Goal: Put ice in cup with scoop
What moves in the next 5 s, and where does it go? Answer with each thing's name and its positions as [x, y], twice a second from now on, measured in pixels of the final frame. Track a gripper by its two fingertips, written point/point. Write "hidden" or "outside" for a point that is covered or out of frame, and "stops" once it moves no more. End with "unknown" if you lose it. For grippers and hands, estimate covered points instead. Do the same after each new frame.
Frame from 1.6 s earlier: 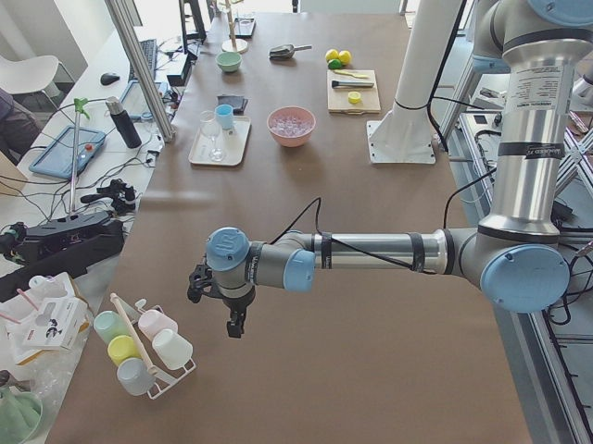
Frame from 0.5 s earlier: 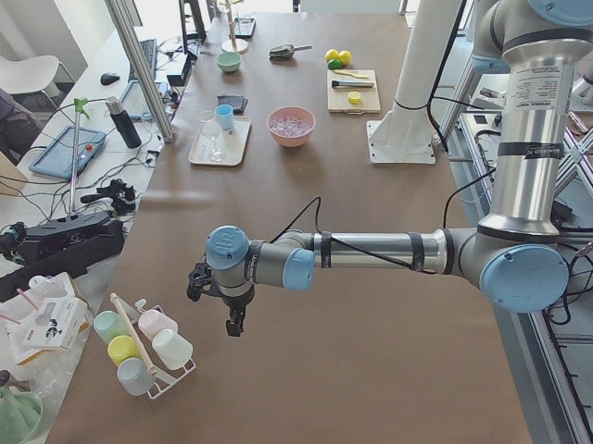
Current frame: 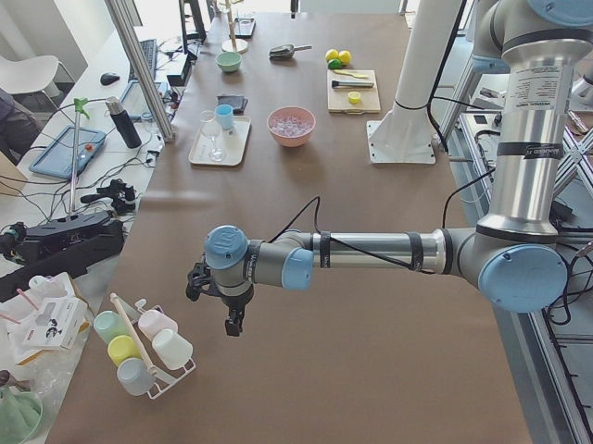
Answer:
metal scoop: [287, 52] [287, 52] [287, 52] [287, 52] [287, 52] [285, 47] [281, 41] [275, 36] [268, 32] [269, 35] [276, 50]
robot's left gripper: [238, 330]/[246, 297] [237, 329]/[245, 297] [237, 328]/[245, 296] [231, 302]/[244, 275] [238, 258]/[255, 237] [256, 211]/[275, 194] [270, 185]/[291, 173] [279, 174]/[301, 169] [282, 156]/[304, 156] [290, 153]/[310, 154] [287, 150]/[308, 151]
robot's right gripper: [294, 20]/[297, 12] [295, 35]/[297, 27] [299, 44]/[301, 37] [301, 53]/[302, 46] [303, 57]/[304, 51] [307, 54]/[307, 52] [302, 41]/[301, 39] [289, 35]/[287, 33] [287, 26]/[285, 24] [291, 26]/[288, 25] [294, 37]/[290, 35]

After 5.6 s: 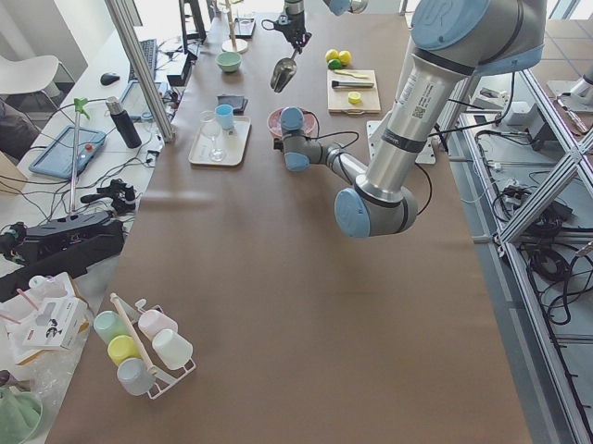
metal scoop: [284, 72] [291, 78] [297, 84] [300, 92] [301, 101] [300, 105] [300, 108] [299, 112] [301, 115] [303, 117] [294, 106]
clear ice cubes: hidden hidden hidden hidden hidden hidden hidden hidden hidden [303, 121] [293, 109]
robot's right gripper: [300, 54]/[297, 52] [307, 55]/[303, 54] [310, 59]/[306, 58] [310, 69]/[306, 68] [309, 76]/[305, 75] [305, 84]/[301, 83] [304, 92]/[299, 91] [304, 96]/[300, 95] [304, 106]/[300, 105] [308, 108]/[303, 107] [310, 97]/[306, 96]

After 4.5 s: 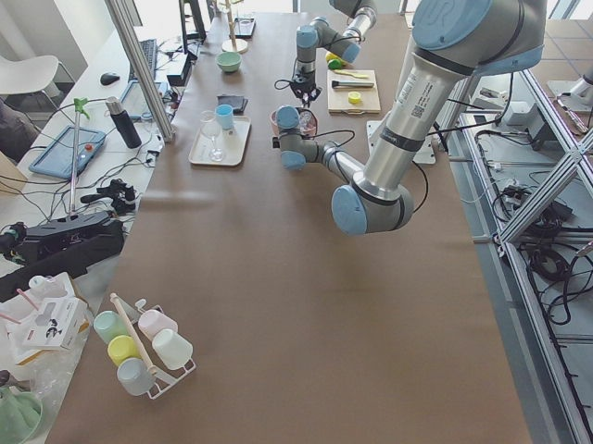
metal scoop: [303, 117] [293, 105] [284, 92] [268, 85] [252, 79] [243, 78] [237, 79] [231, 80] [233, 80] stops
clear ice cubes: [303, 121] [292, 108] [281, 95] [265, 88] [248, 82] [239, 82] [232, 84] [226, 86] [225, 91] [225, 95] [224, 101]
robot's left gripper: [282, 150]/[302, 148] [281, 149]/[302, 148] [281, 149]/[302, 148] [280, 154]/[300, 152] [281, 156]/[302, 154] [280, 164]/[302, 161] [253, 183]/[277, 179] [226, 221]/[247, 206] [221, 270]/[237, 248] [208, 312]/[224, 283] [214, 339]/[232, 307]
robot's right gripper: [308, 107]/[304, 106] [310, 96]/[305, 96] [301, 85]/[297, 84] [286, 74]/[283, 73] [274, 71]/[272, 70] [266, 68]/[264, 67] [258, 65]/[256, 63] [254, 65]/[251, 64] [256, 62]/[253, 60] stops

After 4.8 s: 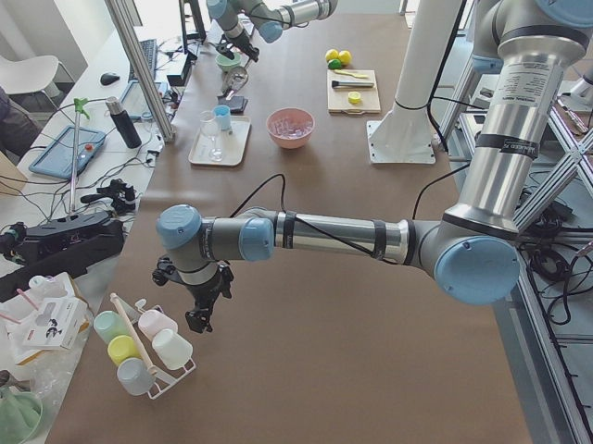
metal scoop: [235, 79] [236, 79] [237, 79] [237, 77] [246, 59] [254, 41] [276, 33] [284, 36] [289, 41] stops
clear ice cubes: [224, 98] [223, 106] [221, 113] stops
robot's left gripper: [210, 331]/[228, 300] [217, 344]/[235, 312] [217, 341]/[232, 309] [221, 340]/[233, 307] [221, 337]/[231, 305] [220, 336]/[230, 303] [222, 333]/[232, 300] stops
robot's right gripper: [258, 61]/[255, 59] [258, 58]/[255, 57] [256, 57]/[253, 56] [256, 57]/[252, 56] [261, 49]/[258, 48] [279, 39]/[278, 37] [299, 36]/[299, 34] [306, 42]/[306, 40] [307, 43]/[307, 41] [305, 34]/[306, 28] [305, 21]/[306, 15]

